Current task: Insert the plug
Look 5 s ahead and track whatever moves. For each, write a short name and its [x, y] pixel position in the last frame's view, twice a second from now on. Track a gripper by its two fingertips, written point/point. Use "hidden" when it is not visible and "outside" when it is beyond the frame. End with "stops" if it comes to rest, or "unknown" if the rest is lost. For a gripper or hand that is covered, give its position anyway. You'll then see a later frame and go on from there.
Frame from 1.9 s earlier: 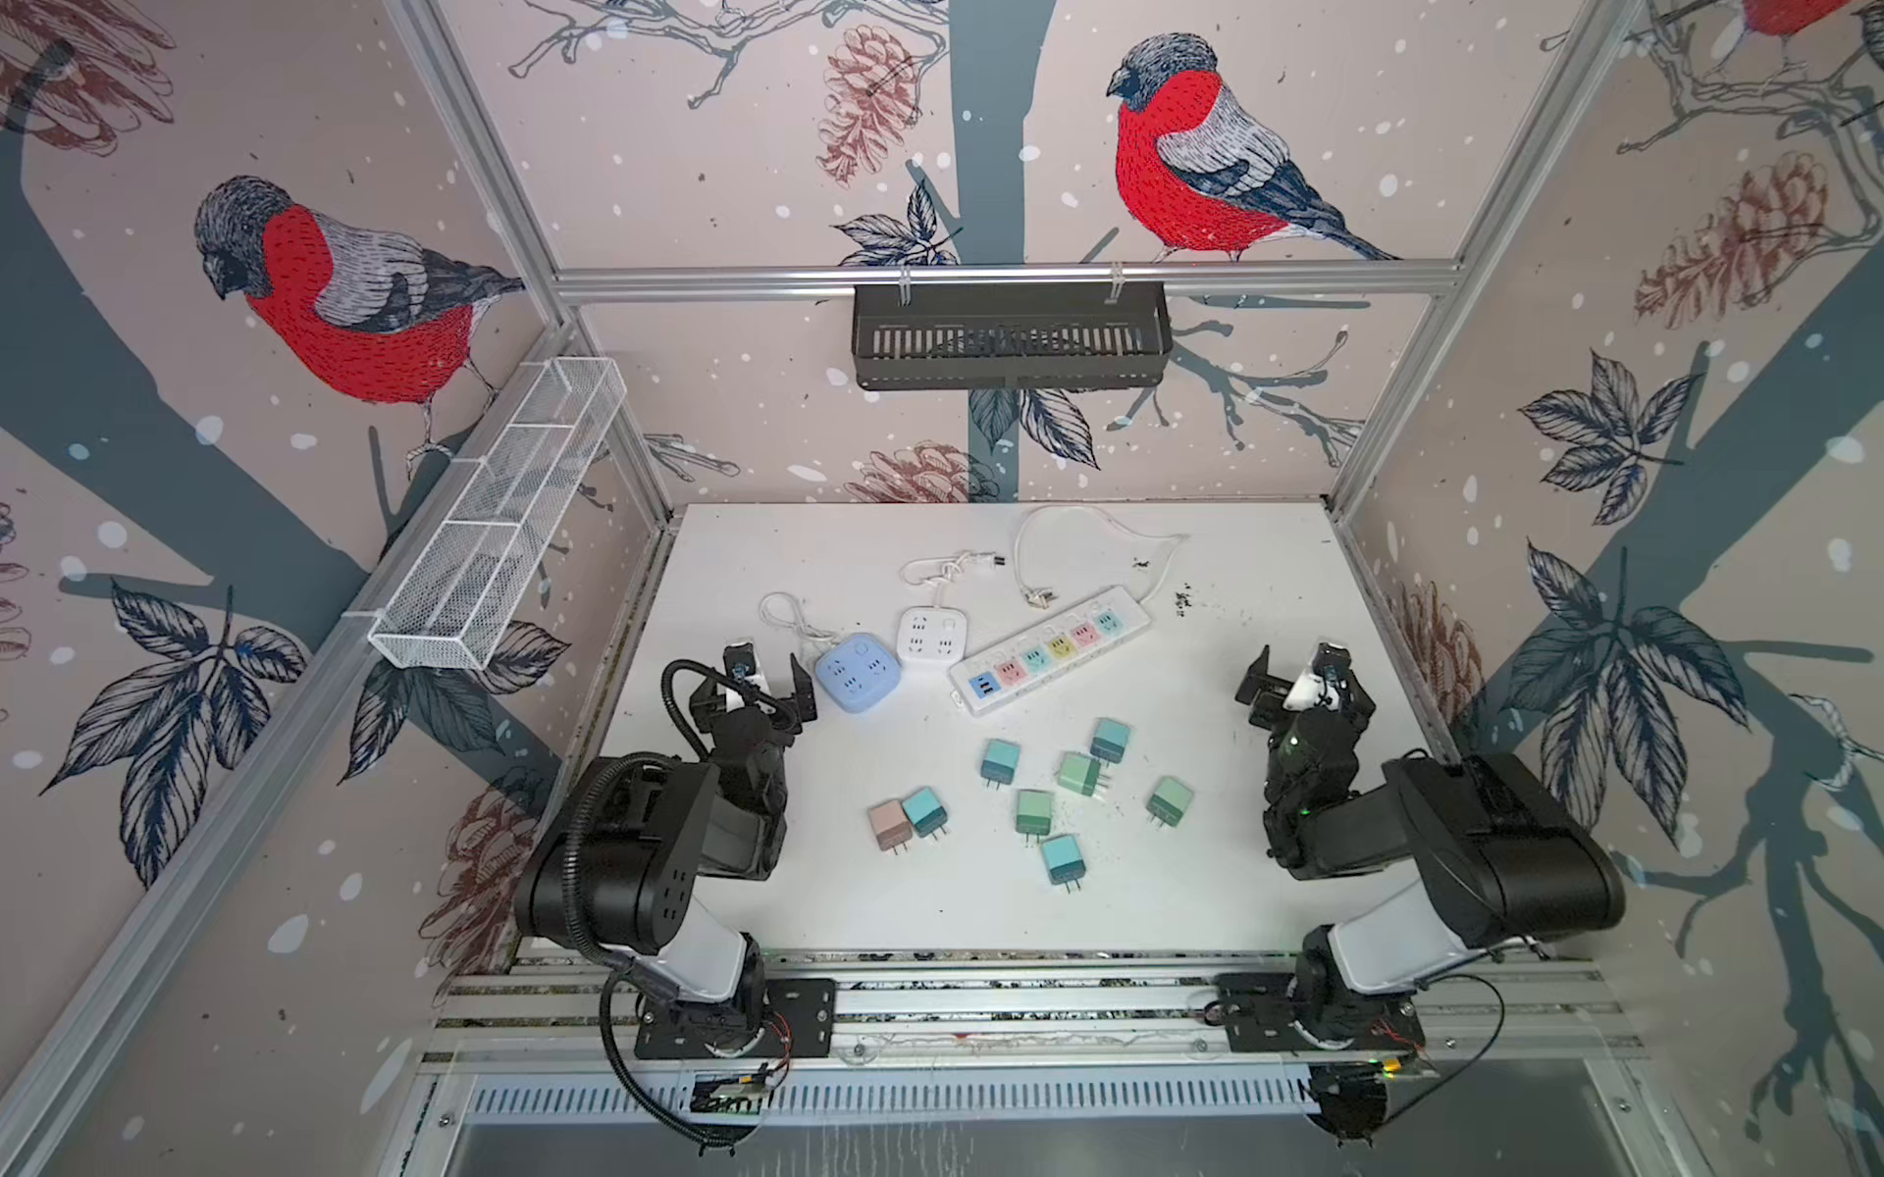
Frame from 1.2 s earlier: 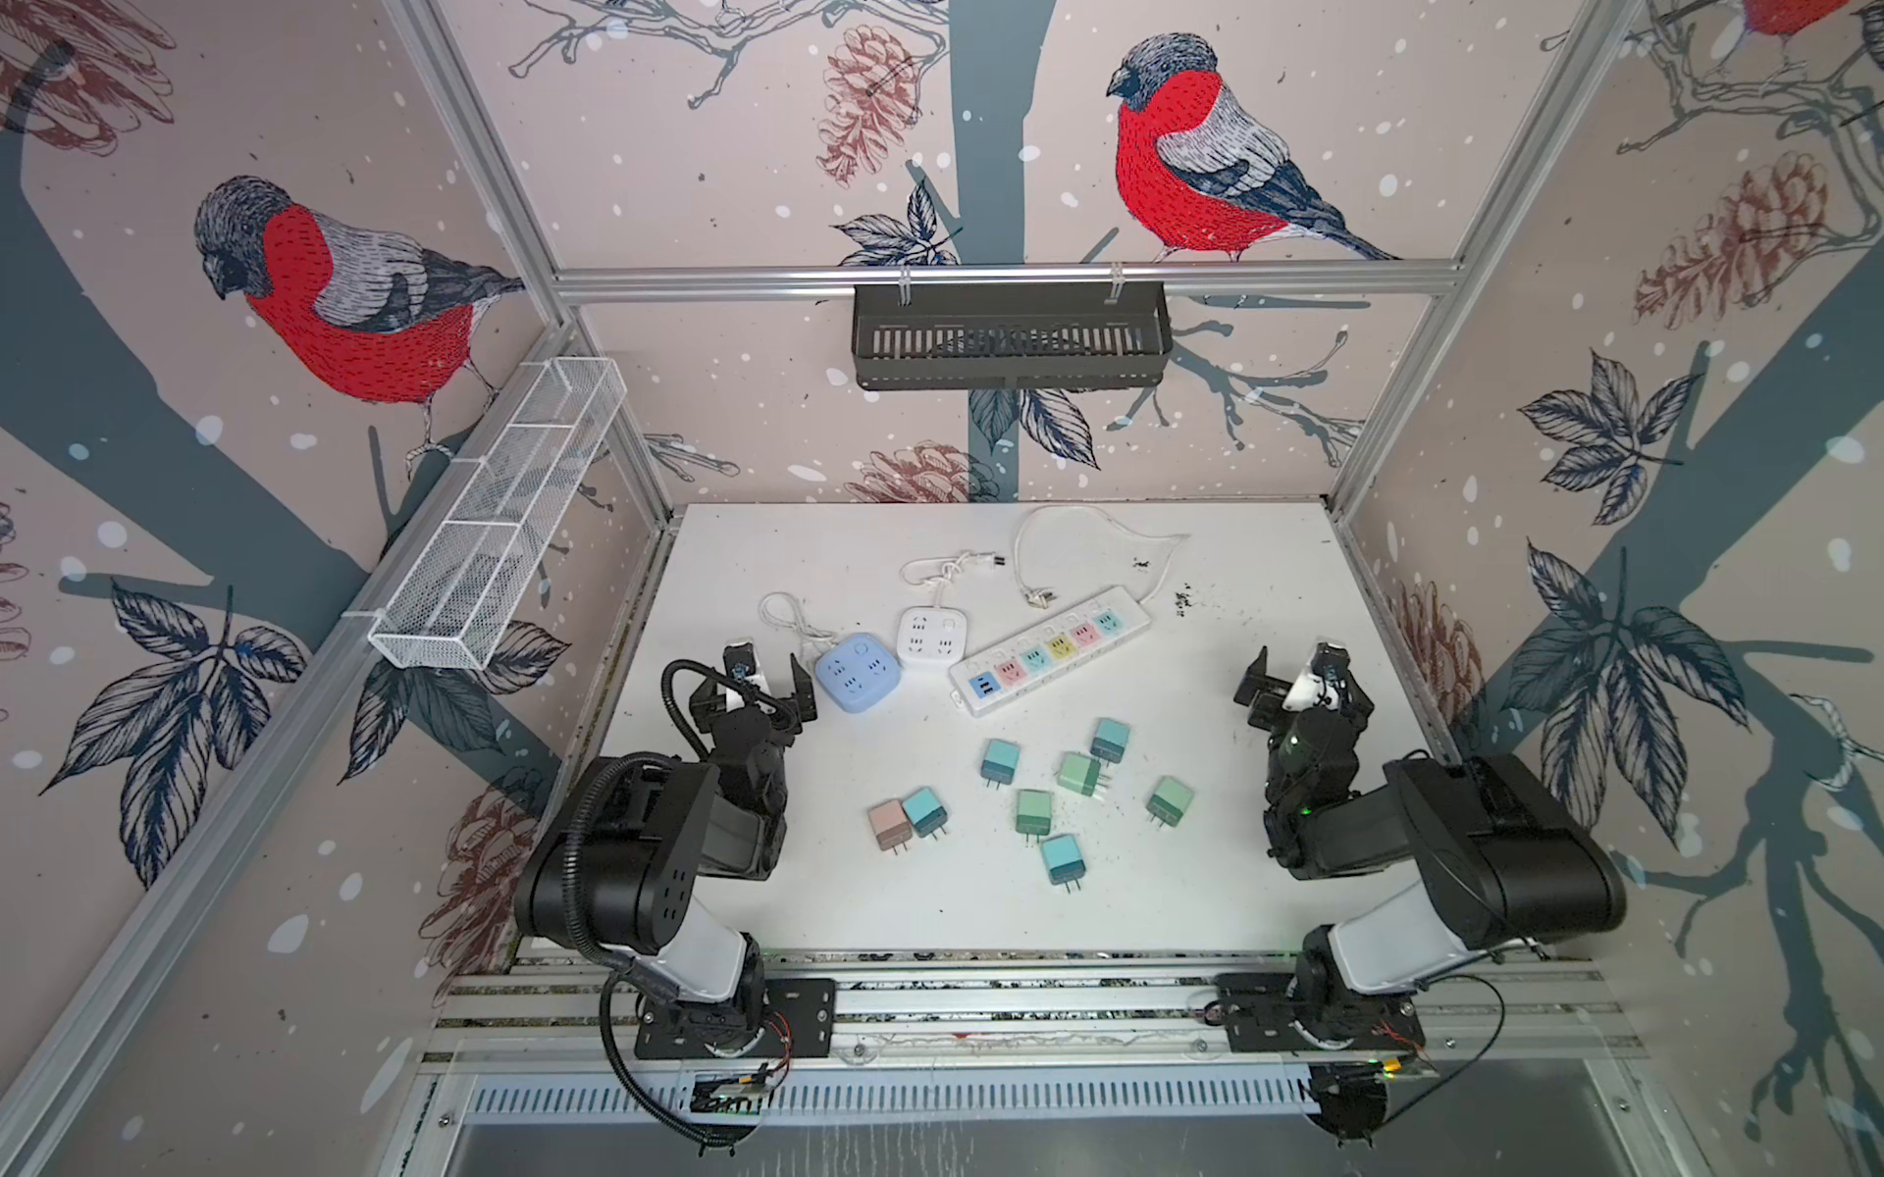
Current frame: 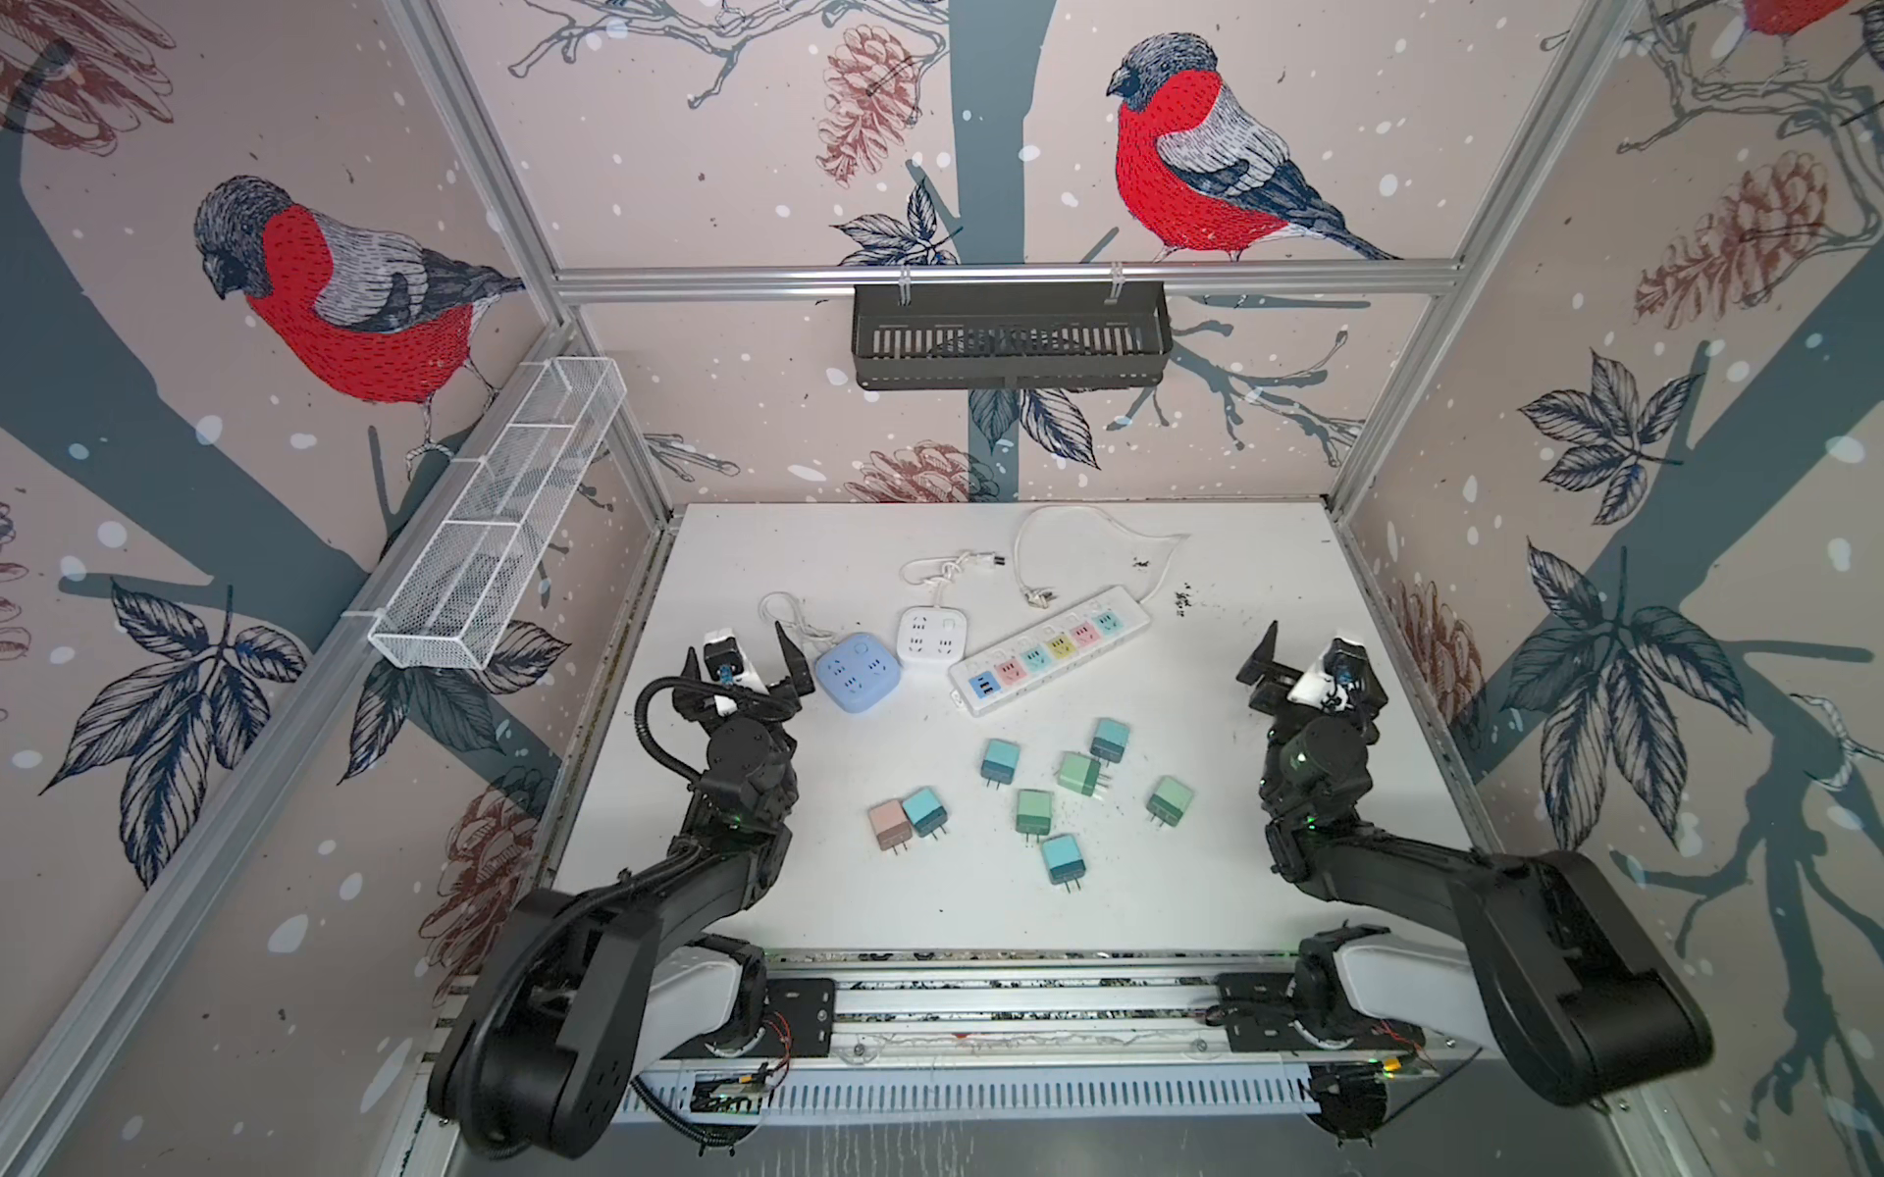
long white power strip: [1051, 647] [1051, 647] [1051, 647] [1051, 647] [1053, 654] [1061, 677] stops
robot's left gripper: [695, 649]/[776, 625] [727, 656]/[797, 632] [808, 672]/[857, 655] [895, 696]/[945, 685] [933, 701]/[982, 691] [936, 698]/[985, 688] [930, 690]/[979, 681] [823, 705]/[894, 696] [774, 741]/[846, 723] [791, 749]/[864, 736] [787, 746]/[859, 732]
robot's right gripper: [1276, 625]/[1360, 654] [1258, 607]/[1322, 635] [1195, 574]/[1244, 600] [1098, 542]/[1139, 555] [1064, 572]/[1106, 578] [1080, 619]/[1124, 625] [1084, 644]/[1130, 651] [1129, 655]/[1184, 667] [1159, 726]/[1212, 741] [1114, 759]/[1168, 767] [1097, 767]/[1152, 773]

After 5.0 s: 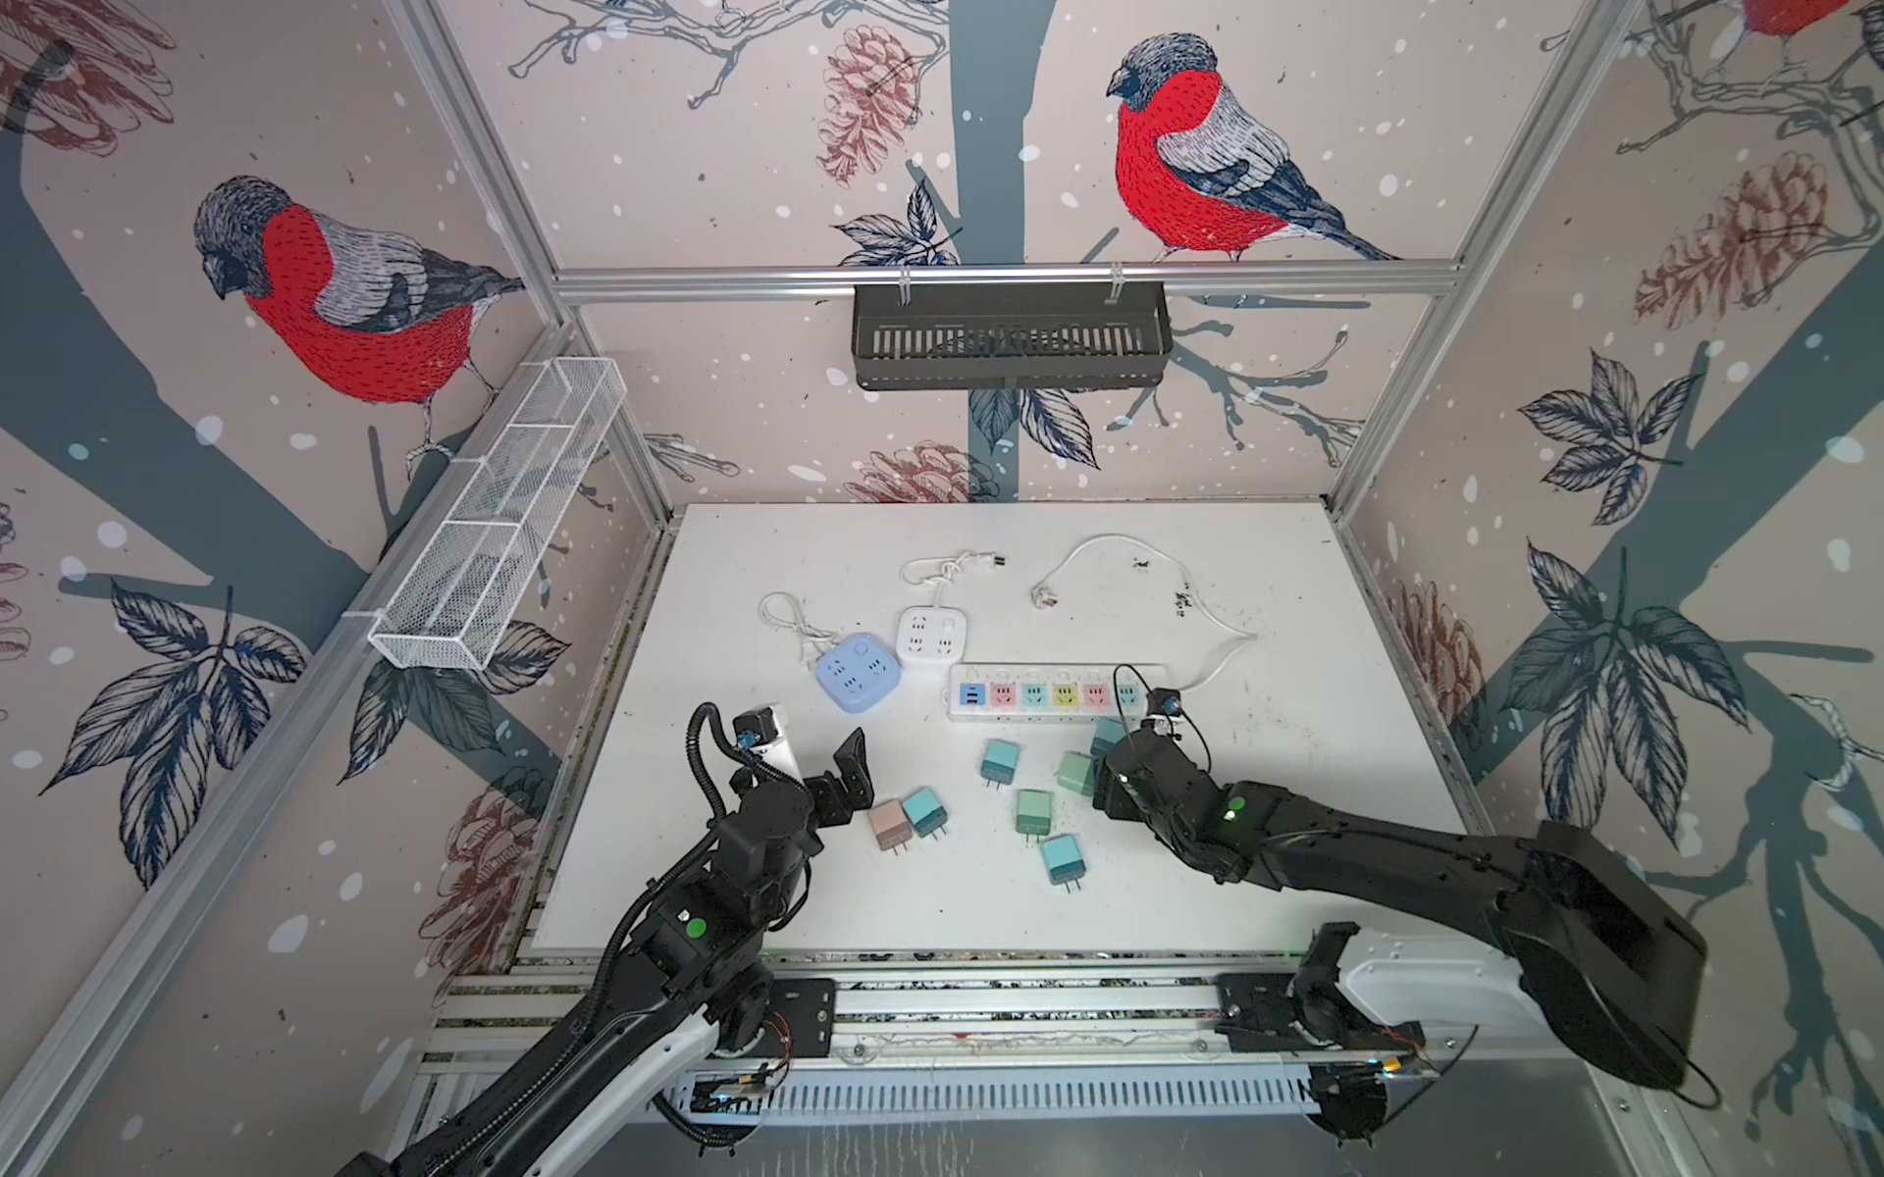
teal plug: [1110, 739] hidden hidden hidden hidden [1130, 706] [1091, 684] [1080, 752] [1062, 787] [1047, 786] [1046, 786]
robot's left gripper: [787, 746]/[859, 732] [787, 746]/[860, 733] [787, 746]/[859, 733] [787, 746]/[860, 733] [788, 746]/[860, 733] [789, 738]/[863, 725] [810, 730]/[881, 728] [899, 731]/[943, 754] [962, 750]/[999, 784] [1006, 765]/[1040, 804] [1026, 769]/[1057, 806]
robot's right gripper: [1095, 763]/[1150, 769] [1090, 733]/[1137, 741] [1102, 748]/[1145, 755] [1107, 741]/[1139, 745] [1104, 747]/[1135, 751] [1115, 717]/[1146, 712] [1068, 691]/[1097, 668] [1056, 778]/[1079, 741] [1046, 803]/[1063, 766] [1031, 807]/[1046, 769] [1028, 814]/[1043, 775]

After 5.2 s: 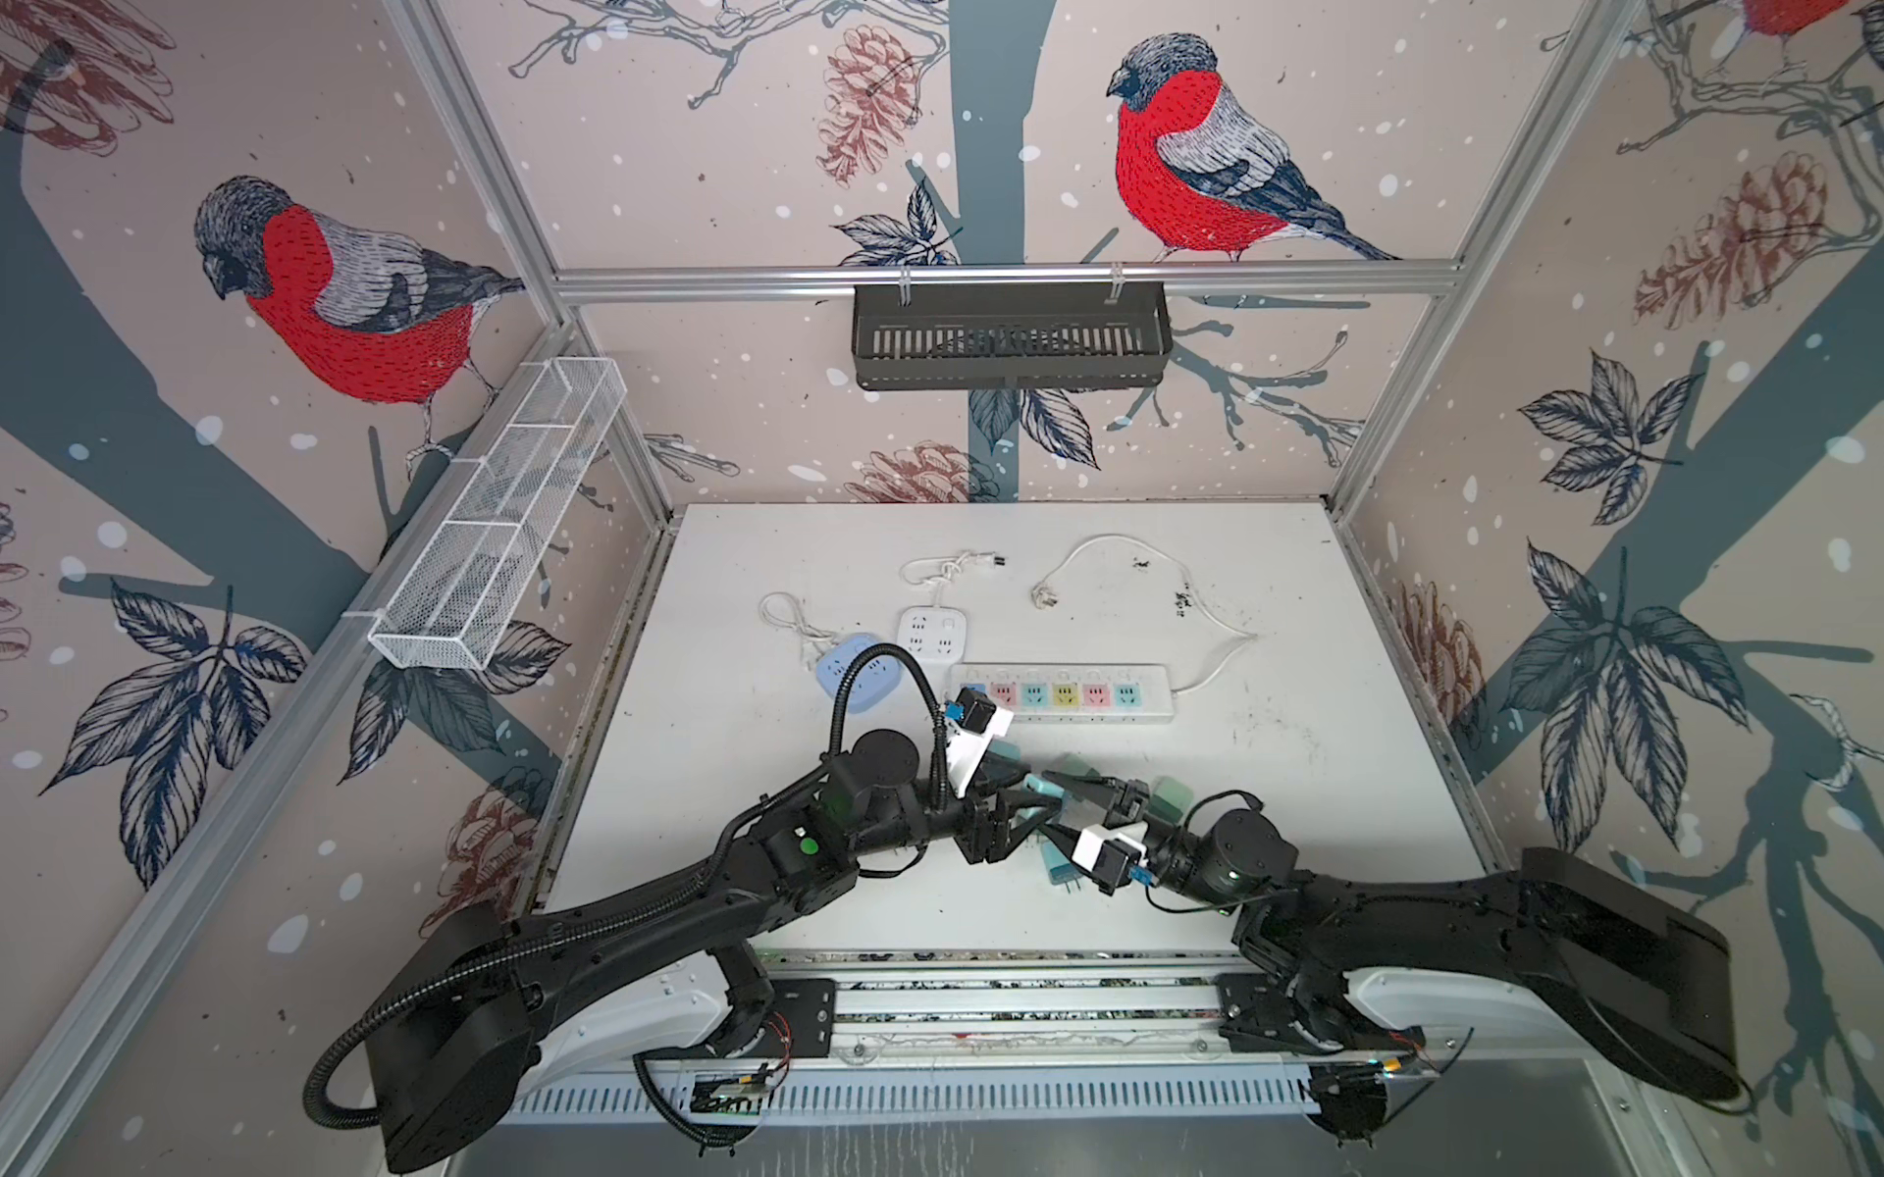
teal plug: [1045, 786] [1045, 786] [1022, 732] [999, 679] [1013, 674] hidden [1116, 668] [1125, 671] stops
robot's left gripper: [1031, 771]/[1060, 805] [1052, 781]/[1066, 797] [1053, 763]/[1067, 779] [997, 664]/[1015, 681] [1037, 660]/[1048, 683] [1090, 645]/[1095, 669] [1122, 656]/[1124, 677] stops
robot's right gripper: [1027, 815]/[1043, 776] [1030, 808]/[1047, 769] [1032, 825]/[1075, 742] [1132, 713]/[1208, 666] [1223, 649]/[1300, 664] [1249, 652]/[1319, 675] [1265, 656]/[1331, 683] stops

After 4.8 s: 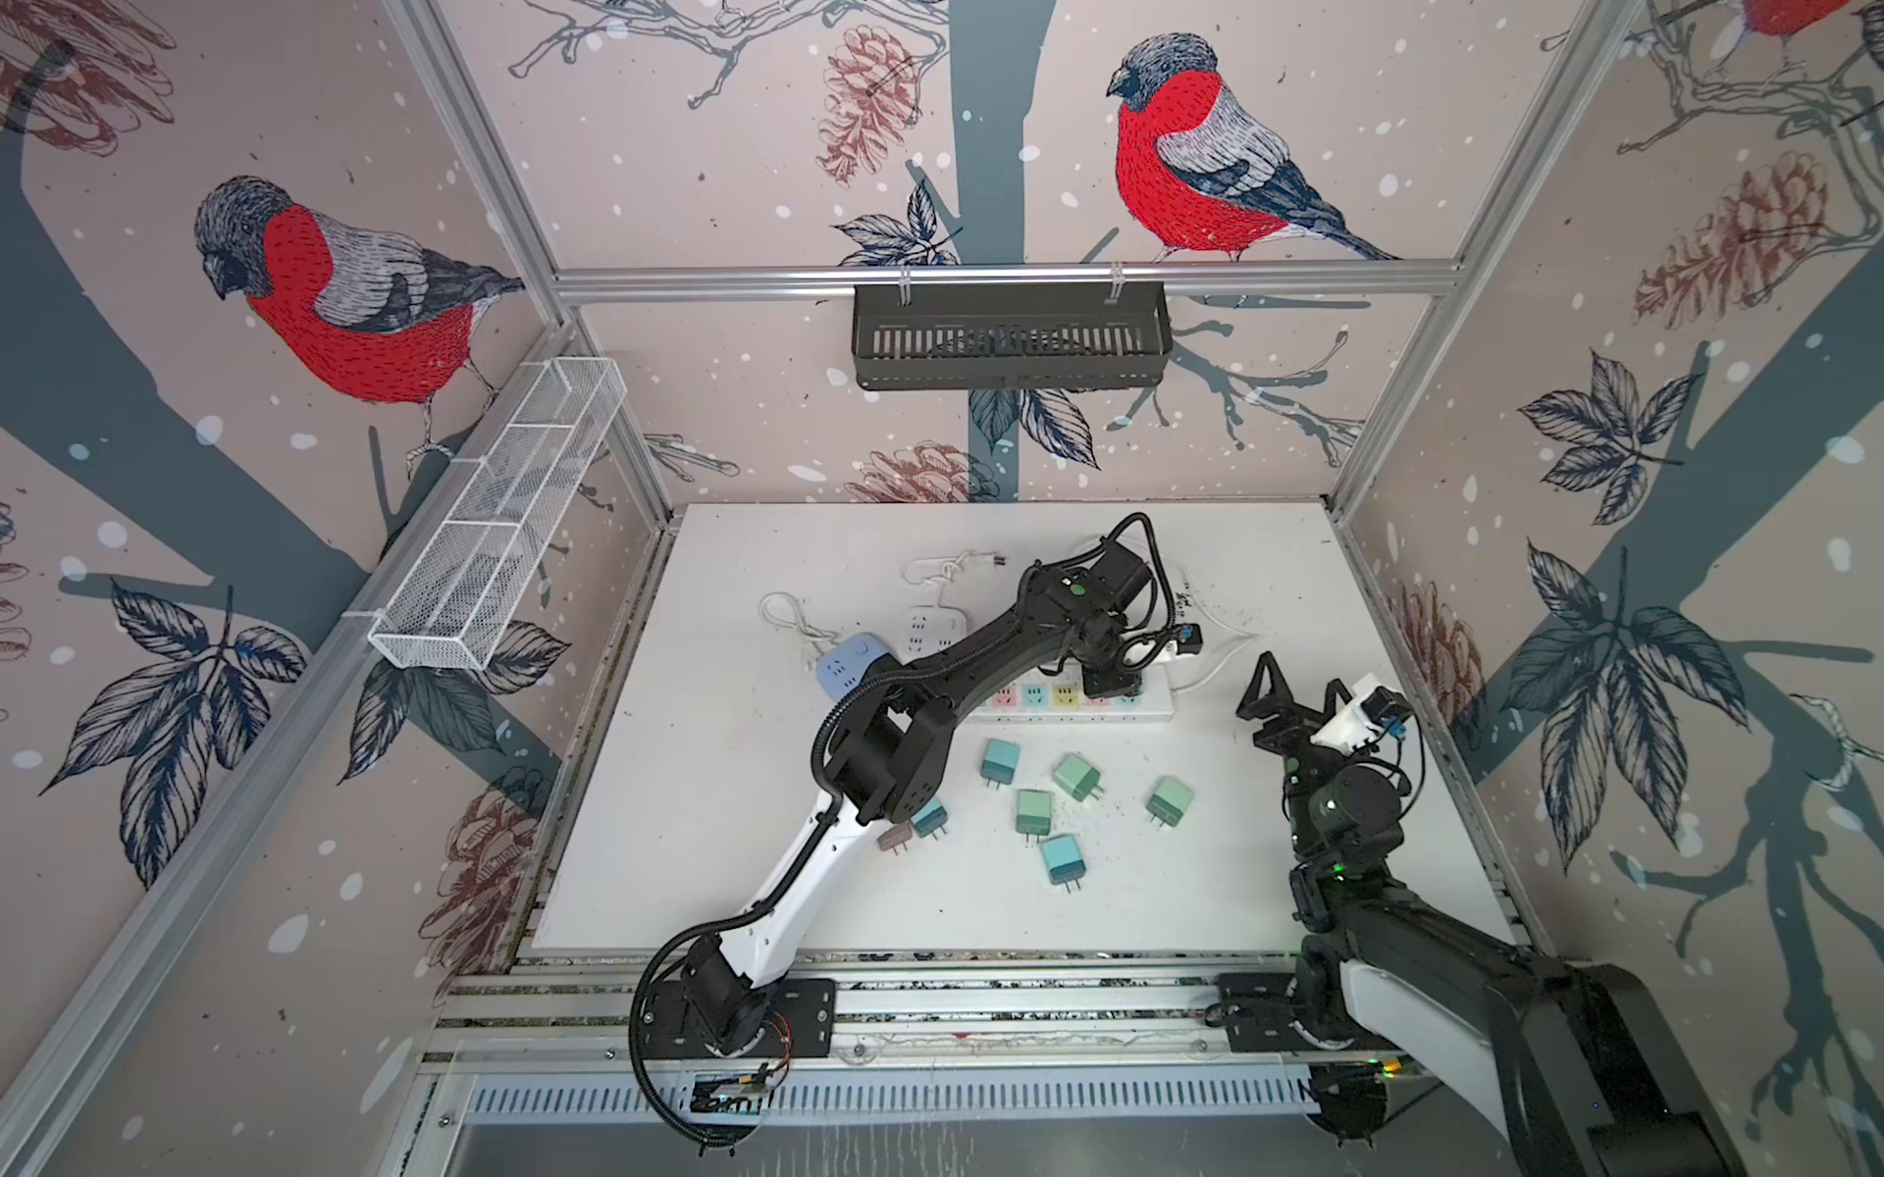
long white power strip: [1060, 691] [1039, 697] [1027, 703] stops
robot's left gripper: [1132, 674]/[1135, 692] [1107, 676]/[1112, 694] [1093, 683]/[1098, 700] [1090, 646]/[1109, 709] [1017, 646]/[1064, 724] [805, 696]/[886, 709] [801, 722]/[881, 729] stops
robot's right gripper: [1266, 655]/[1331, 681] [1267, 655]/[1332, 681] [1268, 654]/[1333, 680] [1267, 655]/[1332, 680] [1241, 655]/[1305, 671] [1086, 701]/[1137, 676] [1058, 775]/[1102, 745] [1046, 785]/[1082, 759] [1045, 778]/[1078, 757] [1058, 789]/[1096, 766] [1065, 800]/[1099, 779]

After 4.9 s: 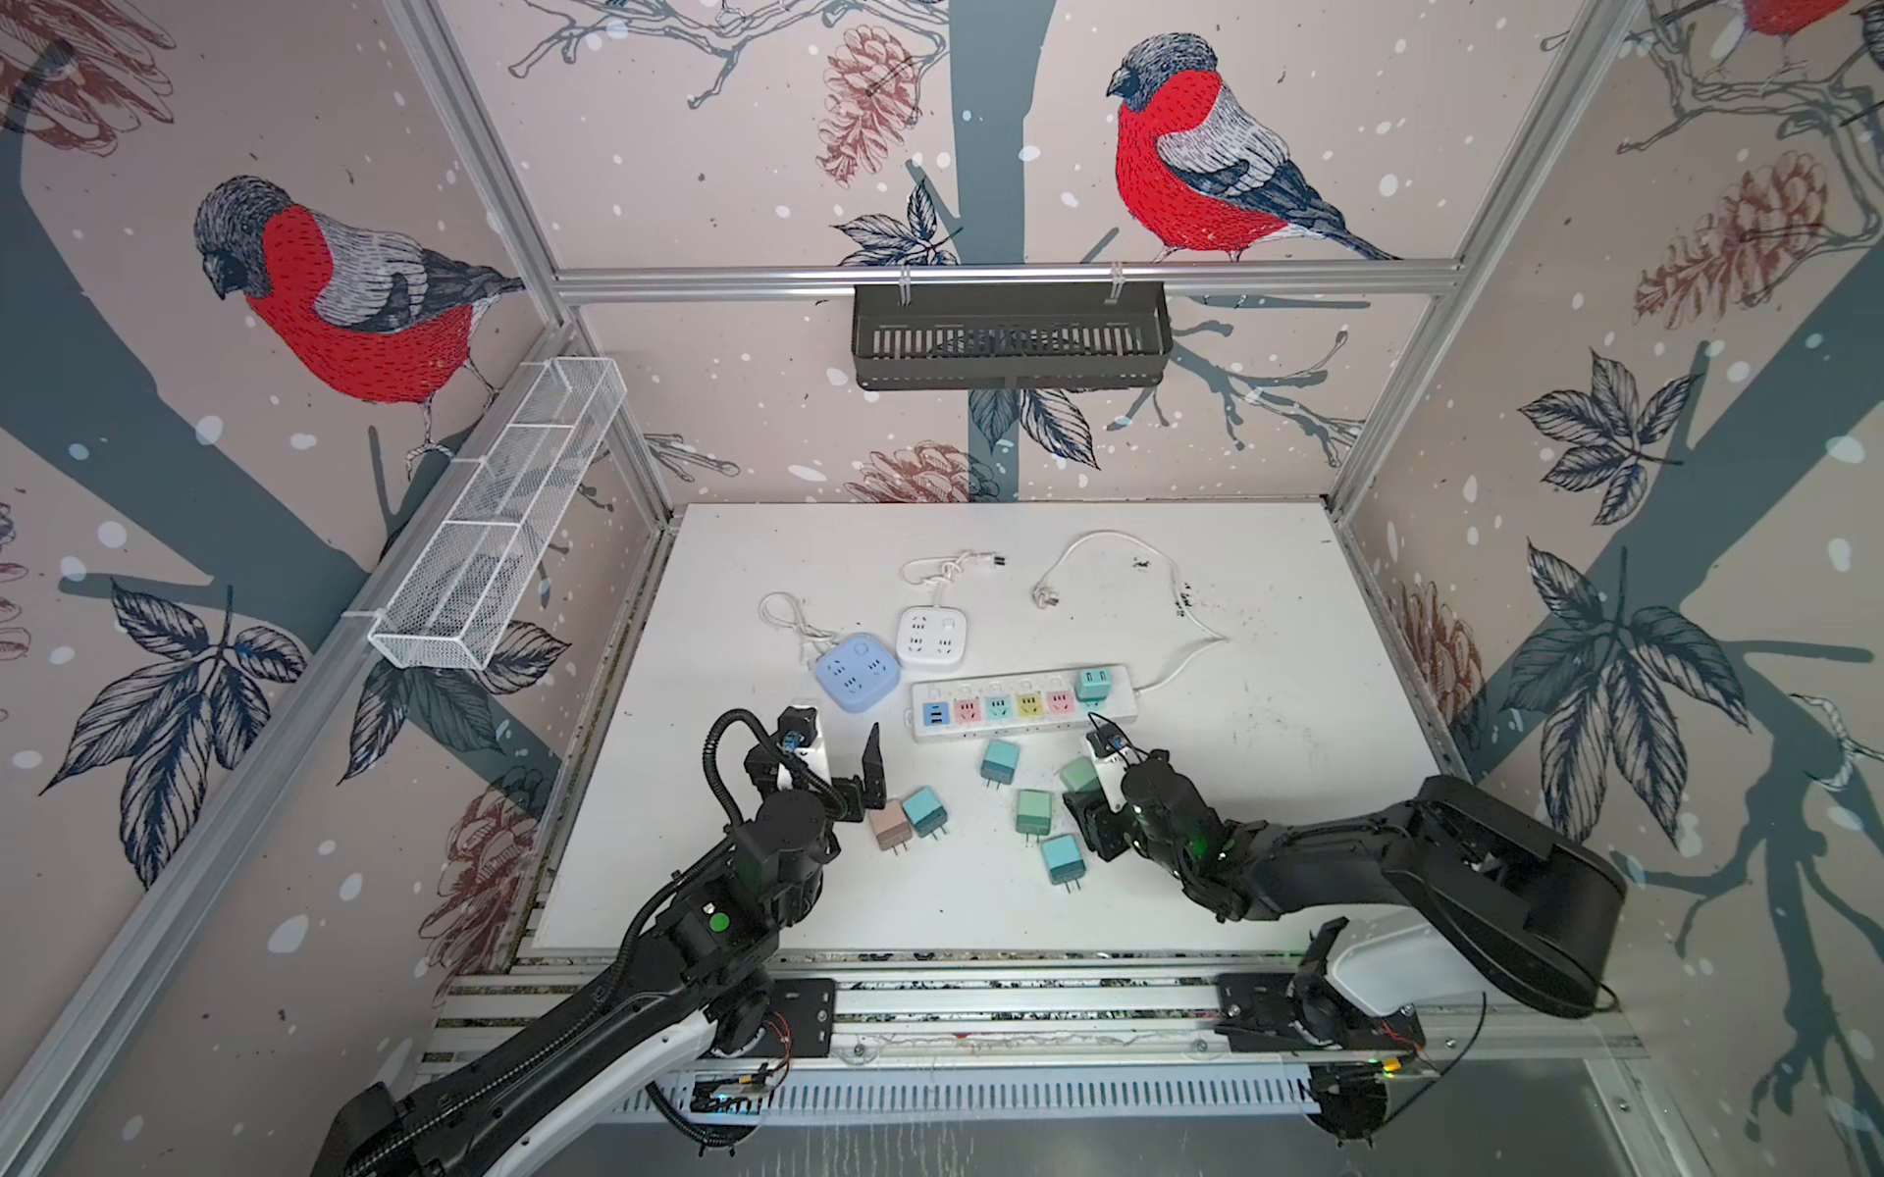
green plug: [1077, 777] [1075, 761] [1079, 711] [1070, 725] [1057, 750] [1048, 767] [1048, 765] [1048, 760] [1015, 731] hidden hidden
robot's left gripper: [794, 723]/[875, 727] [792, 722]/[873, 726] [785, 719]/[866, 713] [896, 708]/[953, 737] [1003, 737]/[1045, 785] [1031, 744]/[1067, 792] [1052, 762]/[1065, 778] [1055, 757]/[1068, 775] [1016, 720]/[1031, 742] [996, 735]/[1006, 759] [992, 706]/[1000, 728]
robot's right gripper: [1065, 799]/[1100, 778] [1069, 788]/[1096, 773] [1061, 729]/[1089, 711] [1063, 727]/[1090, 699] [1049, 766]/[1071, 731] [1037, 794]/[1057, 756] [1037, 789]/[1058, 753] [1039, 803]/[1094, 727] [1103, 741]/[1178, 685] [1153, 685]/[1230, 665] [1173, 665]/[1250, 658]

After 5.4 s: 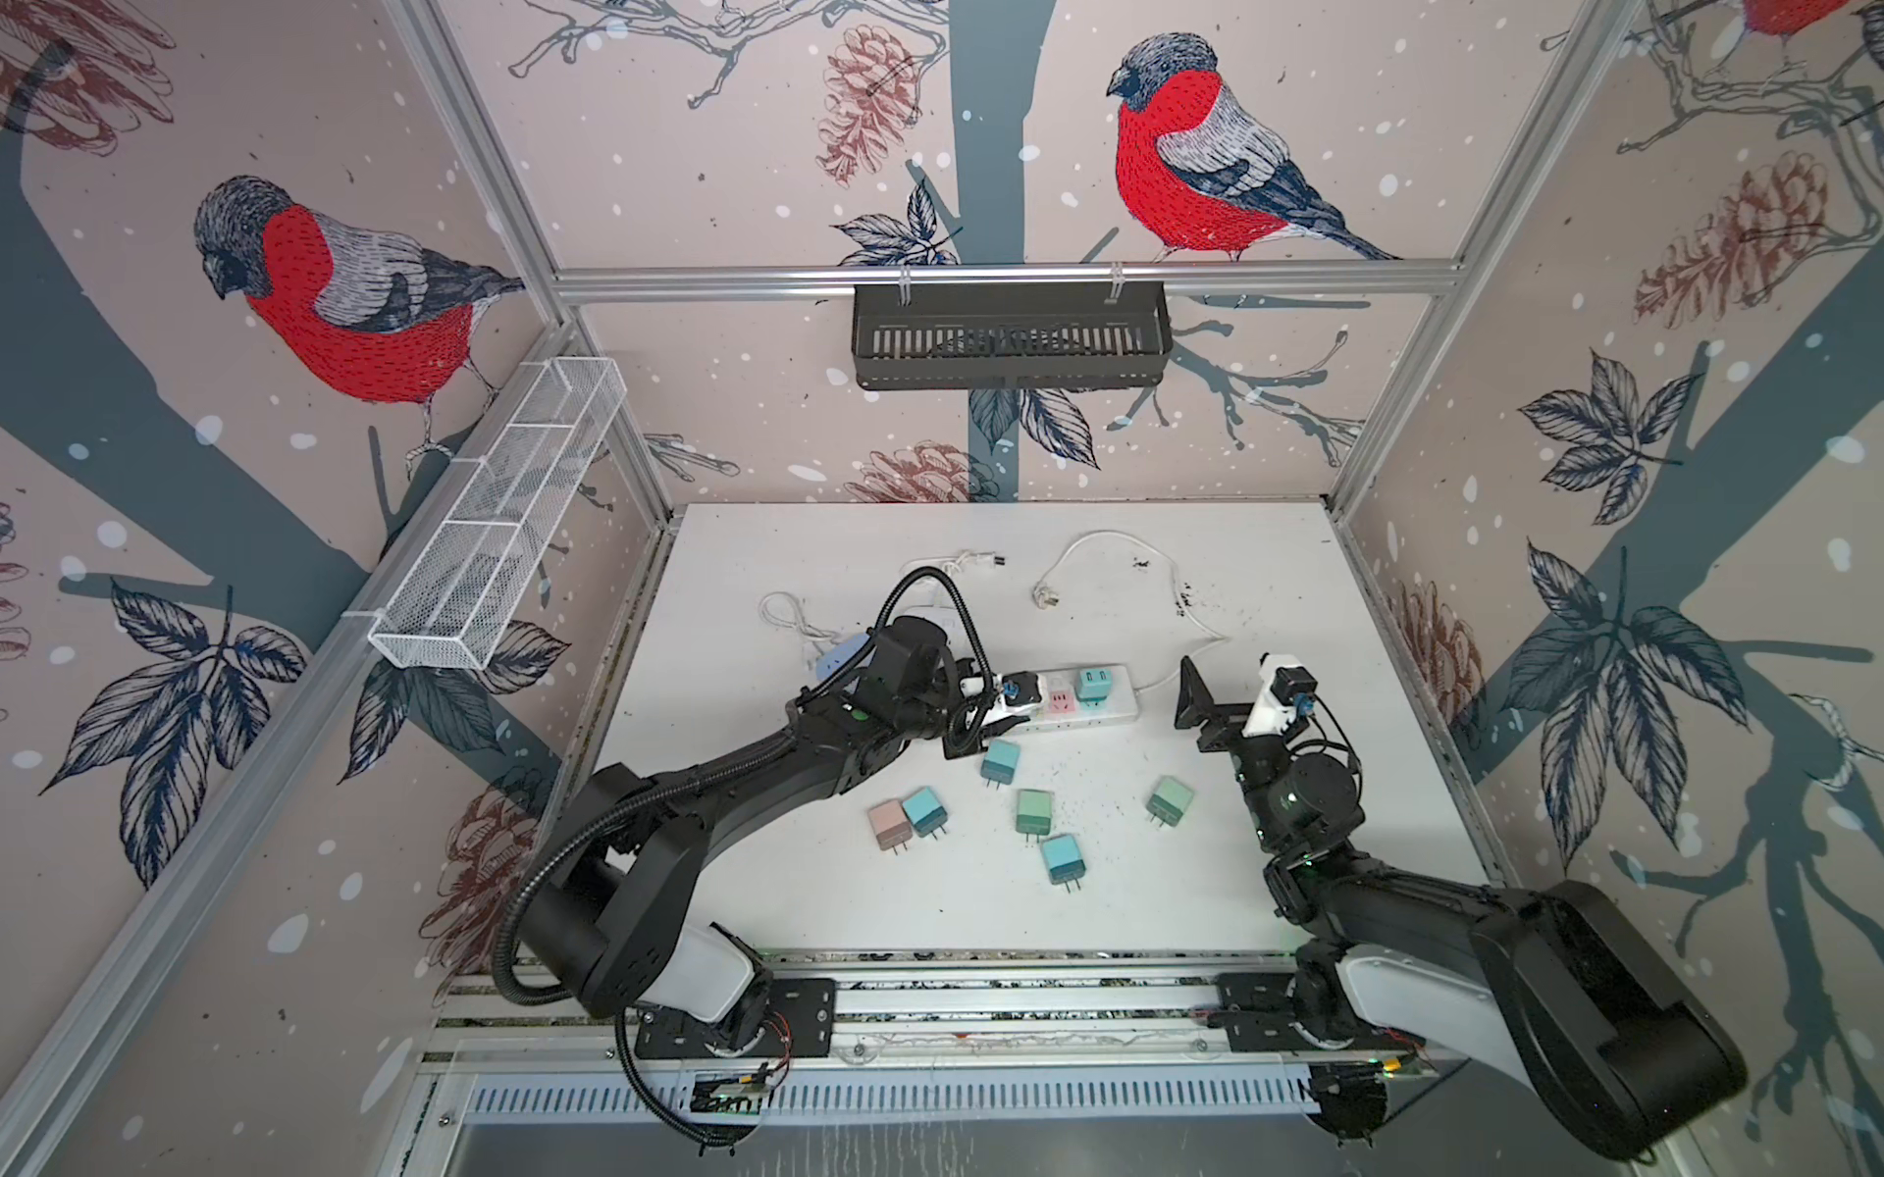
robot's left gripper: [1024, 695]/[1027, 717] [1063, 666]/[1066, 686] [1065, 679]/[1068, 697] [1067, 682]/[1070, 701] [1063, 681]/[1065, 700] [1067, 682]/[1070, 699] [1067, 681]/[1070, 698] [1056, 662]/[1068, 722] [996, 619]/[1039, 687] [848, 684]/[922, 708] [788, 727]/[864, 721]
robot's right gripper: [1185, 660]/[1261, 657] [1189, 653]/[1260, 653] [1185, 656]/[1256, 654] [1186, 656]/[1257, 654] [1186, 656]/[1257, 654] [1185, 656]/[1257, 654] [1185, 655]/[1257, 653] [1186, 656]/[1258, 654] [1229, 639]/[1294, 655] [1182, 701]/[1232, 728] [1137, 779]/[1202, 807]

